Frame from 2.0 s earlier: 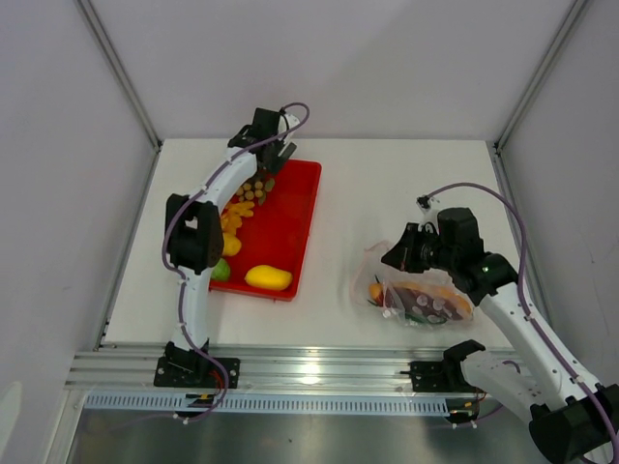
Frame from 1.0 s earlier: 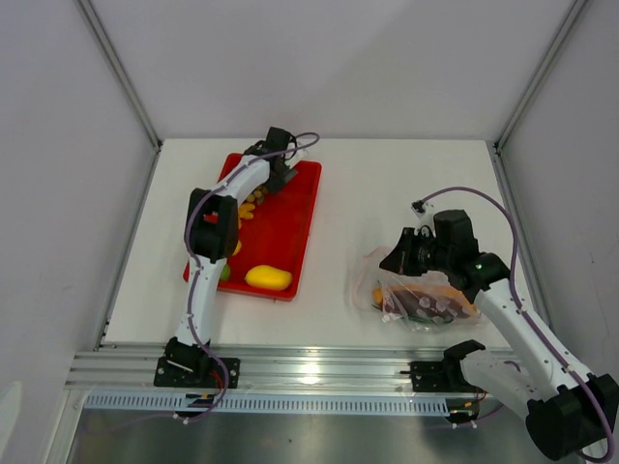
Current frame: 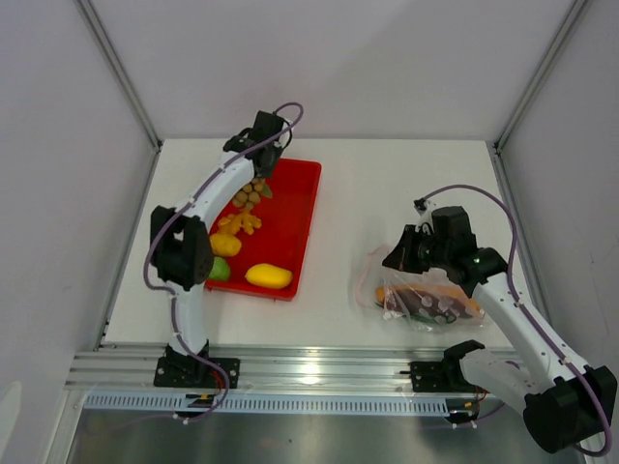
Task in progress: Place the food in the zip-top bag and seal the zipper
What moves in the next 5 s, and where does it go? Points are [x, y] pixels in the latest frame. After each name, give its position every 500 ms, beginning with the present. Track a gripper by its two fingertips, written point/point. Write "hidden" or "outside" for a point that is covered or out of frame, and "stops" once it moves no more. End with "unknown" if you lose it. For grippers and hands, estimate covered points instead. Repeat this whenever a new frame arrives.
tan longan bunch with leaves: [251, 190] [277, 226] [300, 283] [328, 300] [354, 308] [368, 298] [370, 295] [372, 293] [368, 297] stops
clear zip-top bag with food: [418, 292] [419, 292] [412, 297] [408, 296] stops
robot's left gripper: [260, 171]/[260, 171] [295, 202]/[295, 202] [316, 262]/[316, 262] [353, 288]/[353, 288] [382, 287]/[382, 287] [389, 270]/[389, 270] [383, 262]/[383, 262] [374, 259]/[375, 258] [349, 279]/[373, 278] [345, 278]/[379, 284] [350, 275]/[381, 286]
robot's right gripper: [385, 262]/[385, 262] [388, 262]/[388, 262] [382, 273]/[382, 273] [384, 266]/[384, 266] [389, 275]/[389, 275] [388, 277]/[388, 277] [385, 274]/[385, 274] [387, 266]/[387, 266] stops

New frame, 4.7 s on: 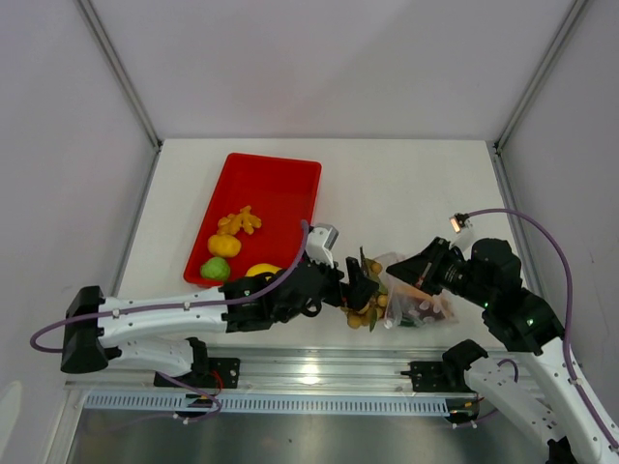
tan longan bunch with leaves: [367, 299] [369, 297] [370, 298] [383, 304] [380, 305] [377, 304] [374, 304] [373, 304] [372, 304] stops
clear zip-top bag with food: [406, 293] [405, 293] [404, 293] [403, 290] [397, 288] stops
robot's left gripper: [345, 274]/[377, 284] [350, 279]/[376, 289] [352, 299]/[358, 302] [384, 300]/[387, 302] [379, 303]/[379, 303] [357, 285]/[372, 293] [360, 260]/[377, 266] [359, 261]/[373, 265] [368, 260]/[377, 263] [373, 263]/[373, 263] [358, 263]/[358, 263]

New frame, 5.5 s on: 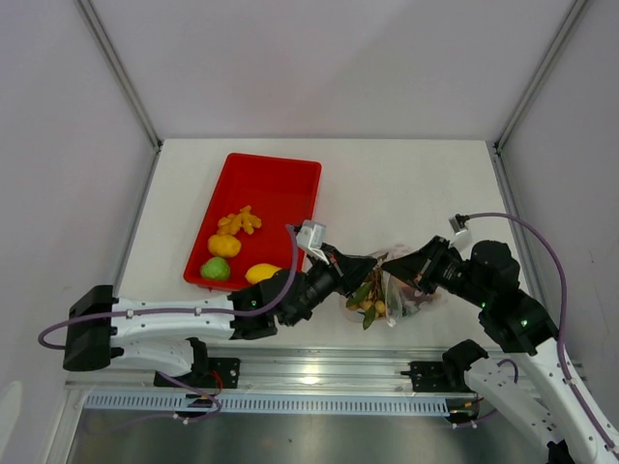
tan longan bunch with leaves: [370, 298] [381, 304] [389, 304] [388, 303] [388, 303] [389, 299] [391, 293] [393, 294] [400, 281] [411, 263] [419, 261]
clear zip-top bag with food: [395, 287] [396, 291] [402, 289] [402, 289] [402, 289] [397, 290] [389, 291] [392, 292] [400, 281] [411, 265] [415, 261]
robot's left gripper: [375, 259]/[375, 259] [380, 270]/[380, 270] [370, 274]/[392, 280] [333, 273]/[360, 282] [340, 306]/[357, 312] [377, 293]/[377, 293] [376, 283]/[376, 283] [378, 260]/[378, 260] [377, 279]/[377, 279] [371, 289]/[371, 289] [387, 251]/[391, 252]
robot's right gripper: [383, 265]/[383, 265] [383, 266]/[383, 266] [389, 268]/[389, 268] [394, 271]/[394, 271] [394, 272]/[394, 272] [416, 260]/[416, 260] [429, 273]/[429, 273] [440, 236]/[440, 236] [433, 240]/[433, 240] [431, 263]/[431, 263] [444, 235]/[444, 235]

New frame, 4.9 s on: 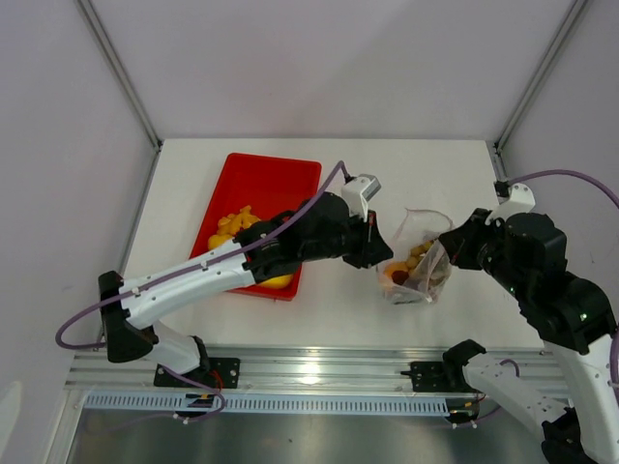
tan longan bunch with leaves: [418, 259] [432, 282] stops
clear zip-top bag with food: [415, 259] [414, 276] [409, 275] [406, 274] [406, 274] [405, 274] [405, 274] [405, 275] stops
robot's left gripper: [391, 254]/[391, 254] [302, 232]/[336, 237] [235, 235]/[265, 218] [251, 225]/[273, 203] [254, 215]/[273, 195] [253, 226]/[270, 206] [252, 227]/[266, 207] [247, 230]/[262, 213] [243, 225]/[260, 211] [235, 225]/[261, 213] [224, 200]/[254, 196]
robot's right gripper: [442, 235]/[442, 235] [435, 242]/[435, 242] [418, 239]/[418, 239] [410, 241]/[410, 241] [409, 242]/[409, 242] [408, 242]/[408, 242] [409, 242]/[409, 242] [408, 243]/[408, 243] [405, 243]/[405, 243] [406, 243]/[406, 243] [400, 246]/[400, 246]

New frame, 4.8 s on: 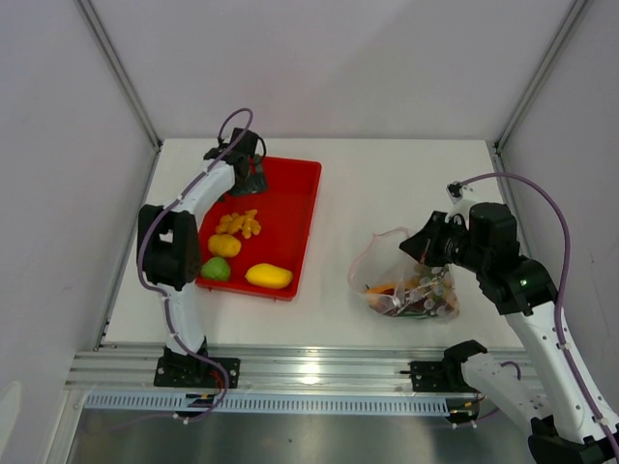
tan longan bunch with leaves: [430, 282] [427, 286] [426, 289] [426, 291] [426, 291] [426, 291] [426, 291] [426, 291] [427, 290] [428, 289] [419, 293]
orange ginger root: [238, 224] [238, 224] [238, 224] [238, 226] [236, 226] [235, 226] [231, 222] [270, 221] [315, 238] [346, 274] [370, 281]
yellow mango: [269, 277] [269, 277] [269, 277] [269, 277] [266, 276] [264, 276] [256, 276] [253, 276] [253, 276] hidden [253, 276]
round green fruit: [216, 270] [216, 270] [216, 270] [216, 270] [213, 269] [211, 269] [204, 266] [202, 266] [202, 266] hidden [202, 266]
small yellow-orange fruit: [224, 246] [224, 246] [224, 246] [224, 246] [223, 246] [221, 245] [215, 241] hidden hidden [213, 240] [213, 240]
robot's left gripper: [226, 200]/[256, 193] [229, 194]/[257, 203] [235, 208]/[260, 223] [237, 219]/[262, 232] [244, 229]/[256, 235] [245, 230]/[254, 235] [244, 228]/[244, 228] [265, 208]/[265, 208] [308, 260]/[308, 260] [326, 290]/[326, 290] [351, 290]/[351, 290]
robot's right gripper: [402, 244]/[402, 244] [394, 253]/[394, 253] [391, 258]/[391, 258] [391, 259]/[391, 259] [391, 259]/[391, 259] [391, 258]/[391, 258] [392, 258]/[392, 258] [397, 257]/[397, 257] [407, 256]/[407, 256] stops

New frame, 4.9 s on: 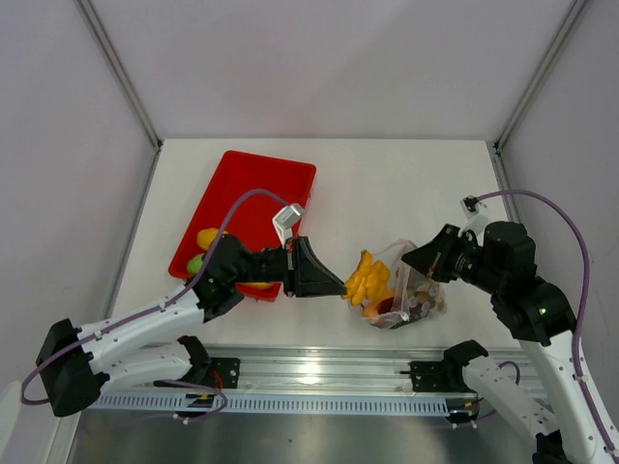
orange ginger root: [368, 280] [379, 285] [384, 290] [388, 294] [390, 294] [392, 297] [393, 298] [393, 298] [393, 298] [393, 298] hidden
yellow mango: [253, 276] [253, 276] [253, 276] [253, 276] [253, 276] [253, 276] [255, 276] [254, 265] [293, 253] [350, 294] [391, 304]
robot's left gripper: [347, 289]/[347, 289] [365, 292]/[365, 292] [365, 286]/[379, 295] [303, 245]/[328, 259] [226, 255]/[258, 237] [240, 273]/[265, 253] [245, 288]/[266, 268] [246, 279]/[263, 264] [277, 248]/[298, 240] [356, 296]/[365, 314] [390, 301]/[400, 317]

